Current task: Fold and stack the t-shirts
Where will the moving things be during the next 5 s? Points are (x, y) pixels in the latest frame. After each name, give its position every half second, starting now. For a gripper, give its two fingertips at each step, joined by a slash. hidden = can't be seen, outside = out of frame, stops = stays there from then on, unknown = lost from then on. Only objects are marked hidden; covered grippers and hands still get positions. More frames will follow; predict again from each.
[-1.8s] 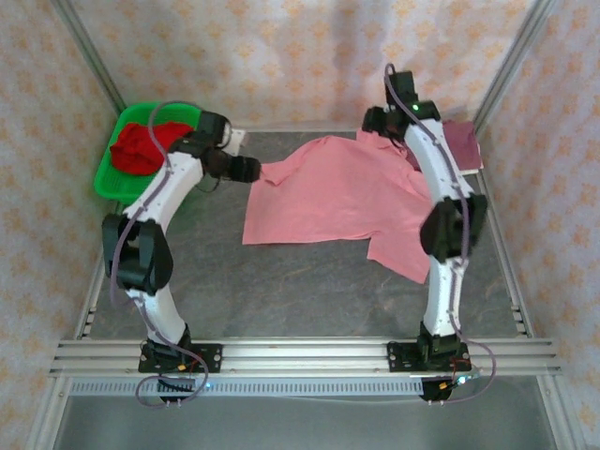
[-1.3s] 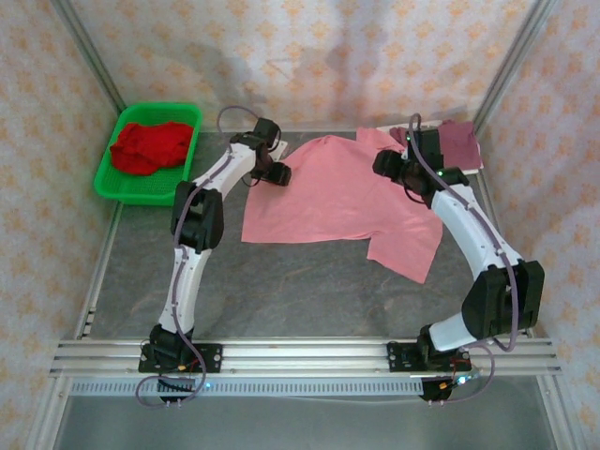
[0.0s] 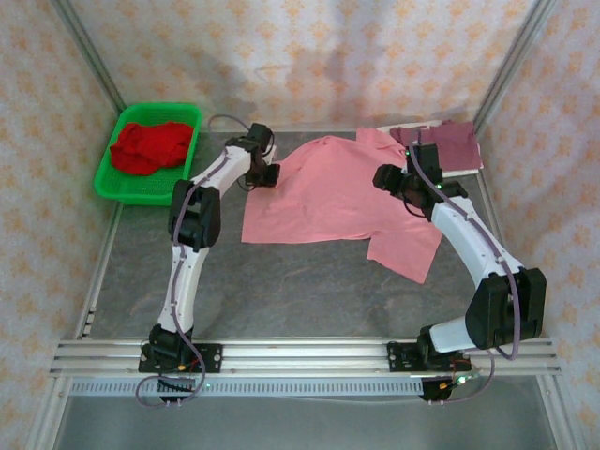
pink t-shirt: (347, 199) (347, 199) (347, 199) (346, 198) (345, 197) (343, 196) (341, 196) (341, 197) (336, 201) (317, 216) (317, 216)
robot's left gripper: (270, 184)/(270, 184) (265, 165)/(265, 165) (260, 174)/(273, 174) (269, 178)/(270, 178) (269, 173)/(269, 173) (253, 133)/(253, 133) (210, 122)/(231, 117) (266, 204)/(266, 204) (250, 238)/(251, 238) (213, 254)/(213, 254) (226, 226)/(226, 226)
robot's right gripper: (381, 177)/(399, 185) (381, 177)/(399, 184) (381, 179)/(399, 186) (381, 179)/(399, 186) (381, 179)/(399, 186) (382, 178)/(401, 186) (382, 179)/(401, 187) (370, 187)/(387, 193) (377, 185)/(394, 195) (381, 201)/(398, 210) (361, 187)/(368, 189)

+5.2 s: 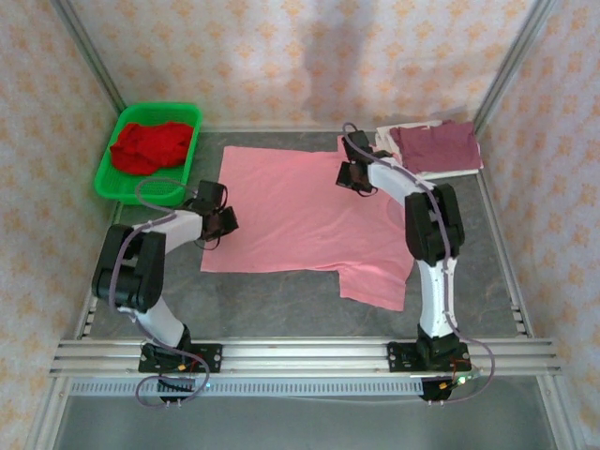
pink t-shirt: (317, 216) (307, 214) (301, 212) stops
robot's left gripper: (228, 225)/(228, 225) (212, 221)/(212, 221) (201, 221)/(202, 221) (180, 260)/(199, 245) (185, 285)/(200, 272) (186, 277)/(199, 266) (188, 273)/(190, 271) (189, 263)/(190, 263) stops
robot's right gripper: (351, 182)/(351, 182) (325, 173)/(325, 173) (312, 171)/(317, 173) (339, 195)/(353, 198) (364, 238)/(377, 240) (364, 241)/(377, 244) (370, 244)/(383, 248) (381, 277)/(396, 285) (377, 292)/(388, 299) (379, 290)/(382, 292) (392, 284)/(392, 284)

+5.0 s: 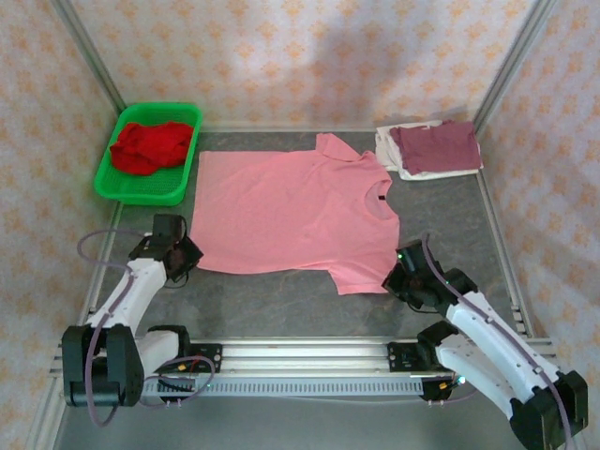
pink t-shirt: (299, 213) (299, 212) (299, 206) (299, 201) stops
robot's left gripper: (191, 259)/(191, 259) (188, 264)/(188, 264) (188, 251)/(188, 251) (188, 236)/(188, 236) (190, 232)/(190, 232) (182, 210)/(194, 201) (199, 238)/(212, 231) (206, 239)/(219, 233) stops
robot's right gripper: (392, 284)/(392, 284) (393, 267)/(393, 267) (394, 227)/(394, 227) (390, 212)/(390, 212) (386, 203)/(386, 203) (378, 162)/(386, 167) (368, 213)/(375, 218) (353, 214)/(361, 221) (348, 214)/(353, 220) (348, 204)/(348, 205) (334, 167)/(339, 172)

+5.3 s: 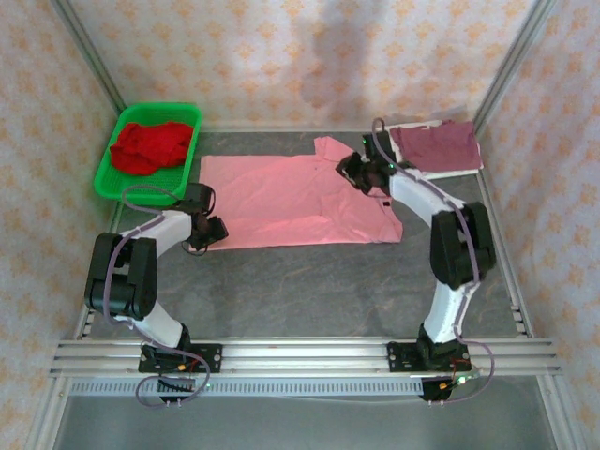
pink t-shirt: (299, 198) (299, 198) (304, 205) (306, 213) (308, 221) stops
robot's left gripper: (207, 240)/(221, 234) (210, 239)/(223, 233) (211, 239)/(224, 233) (212, 261)/(224, 253) (210, 190)/(225, 183) (222, 193)/(240, 189) (224, 181)/(243, 177) (211, 175)/(229, 171) (208, 172)/(227, 168) (203, 176)/(221, 172) (210, 177)/(225, 173)
robot's right gripper: (339, 169)/(345, 175) (357, 214)/(359, 215) (363, 223)/(364, 224) (380, 249)/(383, 251) (360, 173)/(366, 176) (344, 177)/(353, 178) (341, 175)/(349, 175) (347, 174)/(347, 174) (351, 160)/(351, 160) (354, 155)/(354, 155) (346, 173)/(354, 173)

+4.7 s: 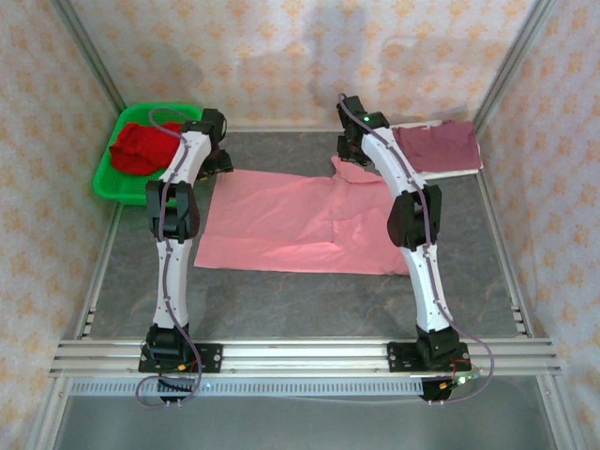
robot's left gripper: (205, 176)/(223, 173) (213, 180)/(225, 177) (218, 178)/(218, 178) (213, 180)/(213, 180) stops
robot's right gripper: (349, 158)/(356, 158) (347, 182)/(353, 182) (353, 187)/(353, 187) (350, 176)/(356, 176) (341, 176)/(350, 175) (345, 177)/(347, 177) (345, 176)/(346, 176) (343, 173)/(346, 173) (336, 177)/(344, 176) (336, 176)/(341, 176) (350, 168)/(351, 168)

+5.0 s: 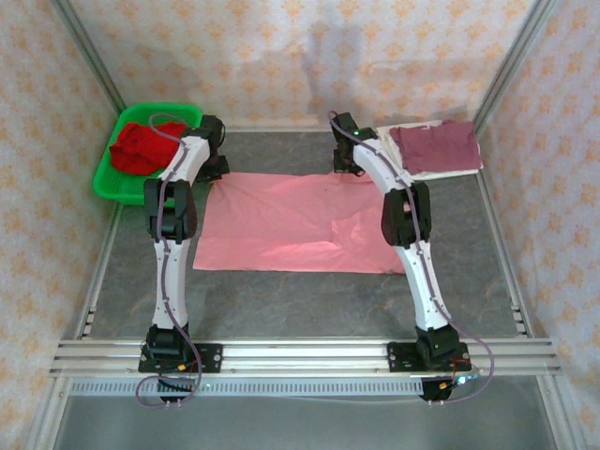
robot's left gripper: (213, 180)/(213, 180) (212, 180)/(212, 180) (211, 180)/(214, 179) (206, 166)/(221, 163) (210, 173)/(225, 169) (218, 170)/(218, 170) (211, 167)/(211, 167) (203, 167)/(203, 167) (201, 175)/(201, 175) (197, 186)/(197, 186) (195, 184)/(195, 184)
robot's right gripper: (350, 168)/(351, 168) (343, 172)/(344, 172) (347, 168)/(347, 168) (350, 151)/(350, 151) (352, 147)/(352, 147) (359, 141)/(359, 141) (373, 137)/(374, 137) (382, 147)/(382, 147) (385, 162)/(385, 162) (387, 175)/(387, 175) (389, 173)/(389, 173)

